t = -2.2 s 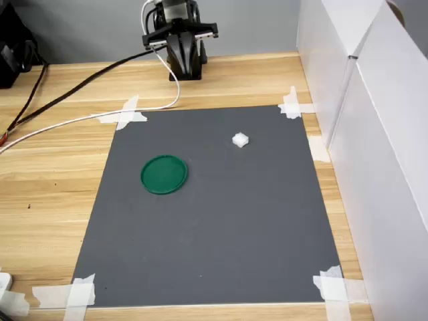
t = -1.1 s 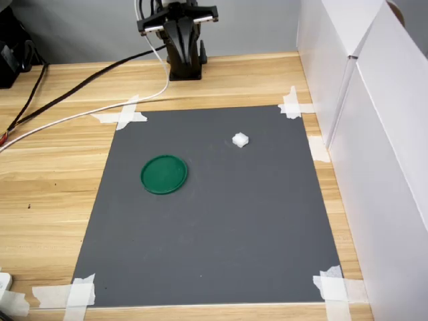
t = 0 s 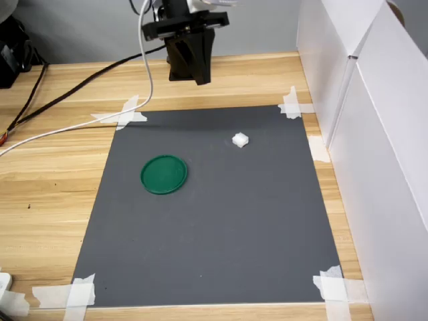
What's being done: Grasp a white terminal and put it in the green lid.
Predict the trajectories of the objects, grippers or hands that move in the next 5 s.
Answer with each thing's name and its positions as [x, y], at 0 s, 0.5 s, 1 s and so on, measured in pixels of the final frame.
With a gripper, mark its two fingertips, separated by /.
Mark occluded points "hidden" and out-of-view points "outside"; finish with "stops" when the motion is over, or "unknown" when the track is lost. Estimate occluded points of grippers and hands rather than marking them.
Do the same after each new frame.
white terminal: [240, 140] [240, 140] [240, 140] [240, 140] [240, 140] [240, 140] [240, 140] [240, 140] [241, 139] [247, 127] [239, 108]
gripper: [207, 84]/[207, 84] [234, 87]/[234, 87] [243, 86]/[232, 104] [248, 87]/[232, 112] [249, 101]/[234, 125] [249, 115]/[237, 139] [250, 124]/[239, 148] [249, 126]/[237, 151] [246, 132]/[238, 146] [250, 126]/[244, 136] [259, 87]/[253, 97]

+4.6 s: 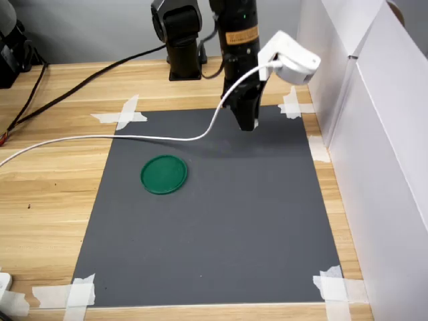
white terminal: [250, 122] [236, 104] [195, 111] [166, 130] [162, 147] [162, 159] [162, 162] [162, 166] [150, 172] stops
gripper: [253, 119]/[248, 129] [254, 87]/[246, 97] [196, 107]/[183, 117] [170, 130]/[156, 140] [170, 142]/[157, 153] [166, 157]/[154, 167] [168, 161]/[156, 172] [171, 160]/[155, 174] [178, 154]/[158, 169] [169, 144]/[166, 146] [155, 66]/[155, 66]

